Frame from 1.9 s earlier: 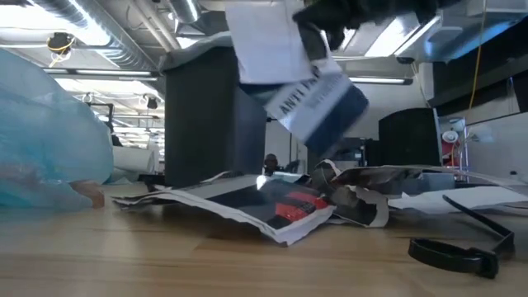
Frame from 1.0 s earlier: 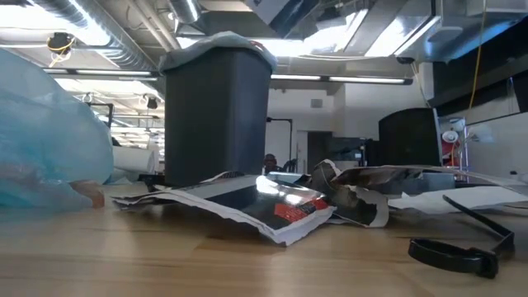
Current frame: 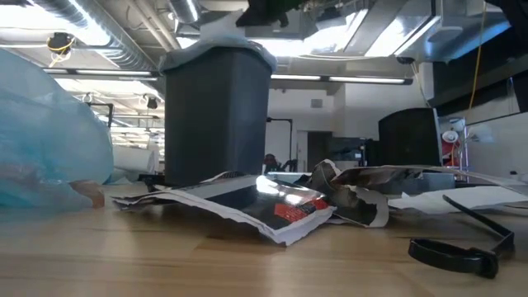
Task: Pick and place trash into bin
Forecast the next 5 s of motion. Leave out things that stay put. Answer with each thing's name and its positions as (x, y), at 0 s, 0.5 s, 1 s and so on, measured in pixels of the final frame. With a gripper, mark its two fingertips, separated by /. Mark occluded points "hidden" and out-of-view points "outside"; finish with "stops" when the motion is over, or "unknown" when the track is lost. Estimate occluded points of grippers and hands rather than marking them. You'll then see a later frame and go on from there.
robot's left gripper: outside outside outside (230, 32)/(237, 28) (242, 72)/(250, 68) (231, 110)/(239, 108) (229, 86)/(237, 82) (244, 42)/(251, 37) (243, 72)/(250, 68) (244, 49)/(251, 44) (246, 71)/(252, 68)
robot's right gripper: (238, 26)/(238, 26) (243, 0)/(251, 7) (256, 15)/(264, 21) (263, 10)/(271, 17) (268, 19)/(276, 25) stops

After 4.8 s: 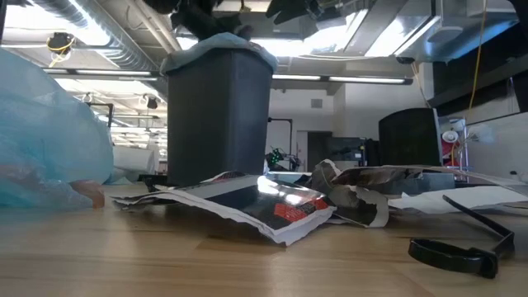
light blue wrapper: (286, 177) (286, 177) (286, 177) (286, 177) (283, 176) (279, 175) (275, 174) hidden hidden (249, 27) hidden
robot's left gripper: (246, 64)/(254, 61) (241, 90)/(248, 88) (233, 32)/(239, 26) (180, 35)/(183, 25) (162, 53)/(166, 43) (164, 52)/(166, 43) (164, 52)/(165, 44) (164, 47)/(163, 39) (167, 35)/(166, 27) stops
robot's right gripper: (267, 17)/(275, 25) (269, 19)/(276, 26) (279, 27)/(285, 36) (301, 50)/(301, 58) (314, 142)/(322, 153) (303, 160)/(316, 177) (281, 166)/(288, 176) (261, 60)/(261, 60) outside (243, 9)/(248, 16) (290, 15)/(298, 31)

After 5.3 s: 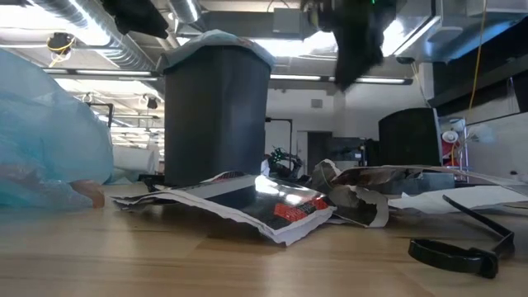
small gray scrap: hidden hidden hidden (337, 146) (284, 60) hidden hidden hidden hidden hidden hidden
robot's right gripper: (336, 88)/(343, 95) (355, 165)/(366, 168) (357, 188)/(368, 189) (359, 188)/(360, 188) (266, 42)/(266, 42) (245, 27)/(245, 27) (244, 19)/(253, 27) (280, 61)/(285, 66) (284, 142)/(287, 141) (280, 188)/(283, 186) (284, 185)/(285, 185)

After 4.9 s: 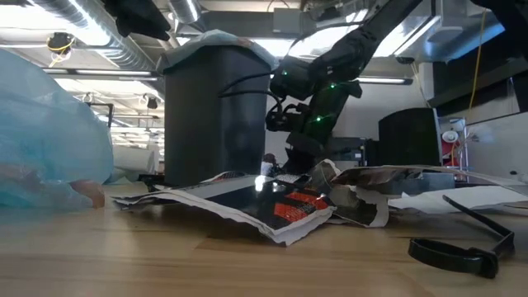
robot's right gripper: (285, 189)/(285, 189) (276, 108)/(276, 108) (232, 1)/(232, 1) (228, 17)/(234, 24) (275, 27)/(278, 38) (276, 135)/(271, 135) (272, 192)/(266, 186) (279, 193)/(276, 190) (273, 144)/(273, 144) outside (224, 11)/(227, 13)

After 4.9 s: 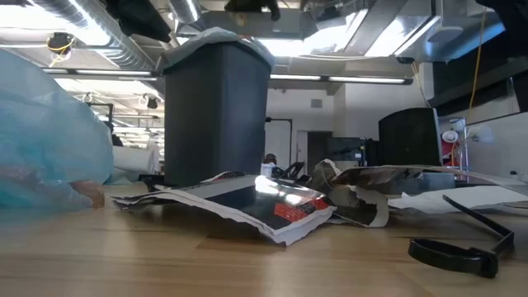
torn white paper piece: hidden hidden hidden hidden hidden hidden hidden (291, 129) (264, 85) (237, 40) hidden
robot's left gripper: (169, 40)/(168, 33) (168, 41)/(167, 34) (166, 43)/(166, 35) (159, 50)/(157, 44) (160, 49)/(158, 43) (163, 46)/(161, 40) stops
robot's right gripper: (226, 9)/(227, 9) (239, 2)/(249, 14) (264, 31)/(271, 41) (254, 102)/(263, 112) (288, 145)/(291, 143) (288, 192)/(288, 177) (294, 191)/(294, 190) (299, 75)/(299, 75) outside (228, 14)/(230, 15) outside

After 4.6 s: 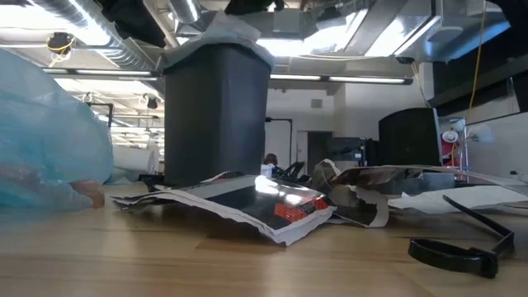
robot's left gripper: (164, 45)/(163, 38) (164, 45)/(163, 38) (162, 47)/(161, 41) (162, 47)/(161, 41) (162, 47)/(161, 41) (162, 47)/(161, 40) (165, 44)/(164, 37) (164, 45)/(164, 38) (163, 46)/(162, 39) (163, 47)/(160, 37) (183, 65)/(181, 54)
robot's right gripper: (227, 12)/(232, 14) outside/(272, 3) (279, 113)/(283, 116) (259, 171)/(271, 174) (264, 194)/(266, 194) (289, 111)/(289, 111) outside (244, 12)/(251, 15) (261, 9)/(269, 22) (272, 89)/(279, 98) (397, 145)/(386, 147)

